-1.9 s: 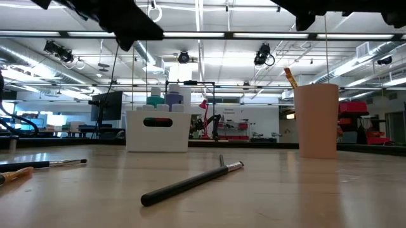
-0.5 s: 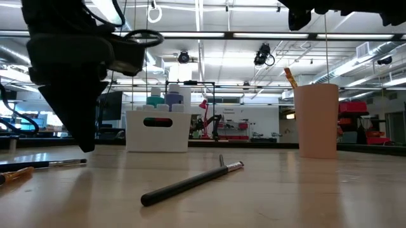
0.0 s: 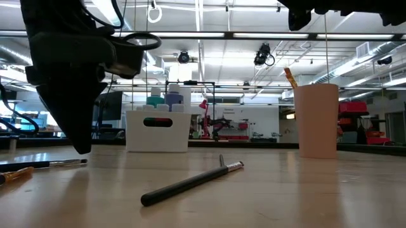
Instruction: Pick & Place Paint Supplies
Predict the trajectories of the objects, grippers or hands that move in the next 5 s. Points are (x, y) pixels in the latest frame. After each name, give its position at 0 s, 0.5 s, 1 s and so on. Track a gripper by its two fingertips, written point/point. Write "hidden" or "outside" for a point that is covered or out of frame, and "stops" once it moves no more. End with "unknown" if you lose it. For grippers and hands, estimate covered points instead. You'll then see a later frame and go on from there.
slim black paintbrush with silver ferrule: (37, 165) (37, 165) (39, 156) (108, 78) (162, 15) hidden (186, 3) hidden (234, 15) (280, 35) (298, 62)
robot's left gripper: (83, 149)/(85, 149) (77, 165)/(77, 167) (95, 150)/(95, 150) (165, 30)/(166, 29) outside outside outside outside outside outside outside
robot's right gripper: outside outside outside outside outside outside outside outside outside (273, 26)/(273, 27) (288, 53)/(288, 53)

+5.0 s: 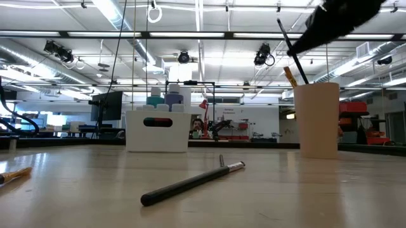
slim black paintbrush with silver ferrule: (298, 62) (307, 97) (317, 118) stops
robot's right gripper: (288, 53)/(288, 53) (297, 85)/(296, 84) (292, 82)/(291, 81) (265, 38)/(264, 38) outside outside outside outside outside stops

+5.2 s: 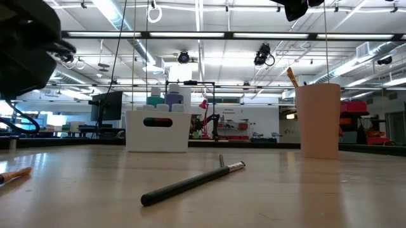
black paintbrush with dark bristles: hidden hidden (13, 127) (89, 74) (160, 42) (189, 34) (200, 30) (201, 32) (204, 32) (241, 48) (287, 68)
robot's left gripper: outside outside (36, 114)/(37, 114) (138, 15)/(138, 14) outside outside outside outside outside outside outside
robot's right gripper: outside outside outside outside outside/(216, 2) outside/(200, 4) outside/(199, 1) (200, 3)/(200, 7) (200, 5)/(200, 6) outside (292, 21)/(292, 21)

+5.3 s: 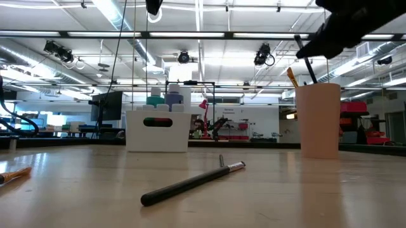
black paintbrush with dark bristles: (314, 80) (315, 117) stops
black paintbrush with orange tip: (13, 176) (13, 176) (13, 176) (13, 176) (13, 176) (13, 176) (13, 176) (13, 176) (11, 176) (64, 144) (193, 65)
robot's left gripper: outside outside outside outside outside (185, 13)/(184, 6) (109, 49)/(84, 38) (67, 135)/(21, 133) (41, 170)/outside (25, 169)/(21, 169) (147, 47)/(146, 48)
robot's right gripper: (298, 54)/(297, 55) (294, 61)/(292, 62) outside outside outside outside outside outside outside stops

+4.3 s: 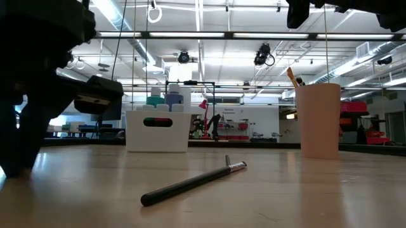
black paintbrush with orange tip: (13, 175) (142, 97) (233, 27) (284, 13) (270, 23) (263, 37) (274, 45) (285, 52) (297, 60) (307, 96) (313, 109)
robot's left gripper: (19, 176)/(8, 178) (92, 108)/(91, 108) outside outside outside outside outside outside (210, 29)/(208, 29) (205, 58)/(204, 57) (198, 72)/(197, 70)
robot's right gripper: outside outside outside outside/(231, 1) outside outside outside outside (278, 26)/(278, 27) (286, 56)/(285, 57) (287, 52)/(285, 54)

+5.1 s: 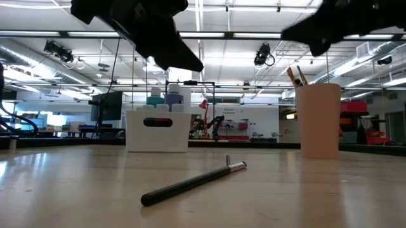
thick black paintbrush with silver ferrule: (194, 182) (194, 182) (194, 182) (194, 182) (196, 180) (202, 177) (197, 182) (203, 176) (209, 179) (211, 175) (202, 176)
fine black paintbrush: (228, 161) (228, 161) (228, 161) (228, 161) (226, 162) (220, 162) (220, 162) (221, 162) (222, 162) (208, 160) (208, 160)
robot's left gripper: (200, 68)/(200, 66) (200, 37)/(198, 33) outside (226, 69)/(230, 53) (249, 150)/(255, 150) (235, 158)/(241, 161) (252, 133)/(261, 131) (227, 154)/(235, 156) (243, 142)/(255, 138) (227, 158)/(238, 156) (242, 145)/(255, 140)
robot's right gripper: (283, 37)/(281, 39) outside outside stops

